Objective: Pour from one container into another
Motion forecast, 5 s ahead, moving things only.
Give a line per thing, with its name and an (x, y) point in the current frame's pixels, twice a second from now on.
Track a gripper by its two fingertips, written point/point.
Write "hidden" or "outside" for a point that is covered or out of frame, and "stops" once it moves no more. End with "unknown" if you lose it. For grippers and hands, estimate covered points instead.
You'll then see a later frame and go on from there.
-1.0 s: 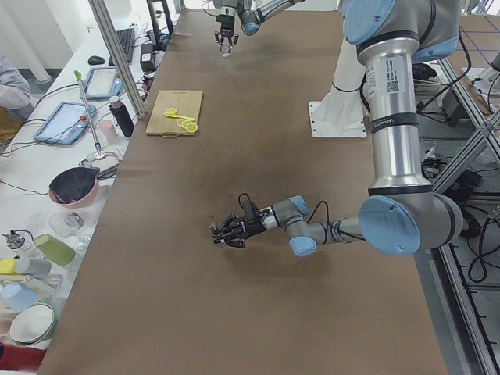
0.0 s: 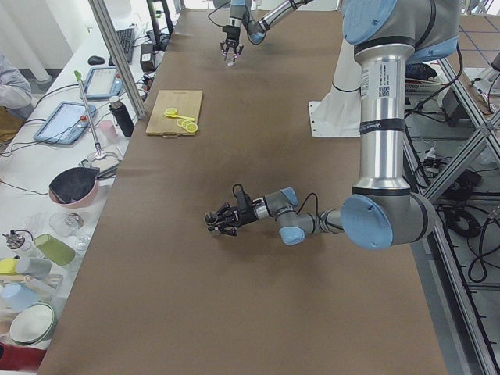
robot's left gripper: (209, 229)/(208, 225) (209, 229)/(208, 223) (214, 230)/(211, 212) (231, 213)/(229, 193) (247, 191)/(247, 172) (244, 169)/(249, 153) (219, 167)/(226, 151) (198, 202)/(206, 183) (192, 236)/(202, 213) (221, 264)/(223, 235) (250, 288)/(248, 257)
robot's right gripper: (234, 65)/(227, 63) (235, 66)/(227, 65) (235, 66)/(226, 64) (237, 65)/(224, 62) (237, 64)/(224, 61) (233, 58)/(220, 55) (228, 52)/(216, 48) (211, 31)/(204, 26) (206, 20)/(205, 13) (214, 19)/(217, 12) (228, 20)/(233, 15)

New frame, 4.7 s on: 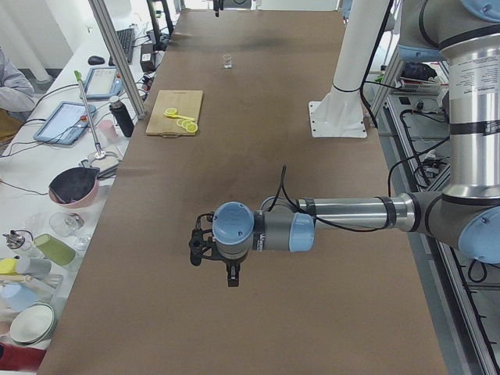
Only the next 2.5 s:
robot's left gripper: (234, 277)/(234, 247) (259, 291)/(256, 260) (260, 286)/(259, 256) (262, 283)/(261, 254) (268, 286)/(267, 257) (271, 296)/(268, 266)
robot's right gripper: (219, 20)/(223, 14) (234, 20)/(239, 15) (241, 22)/(246, 16) stops

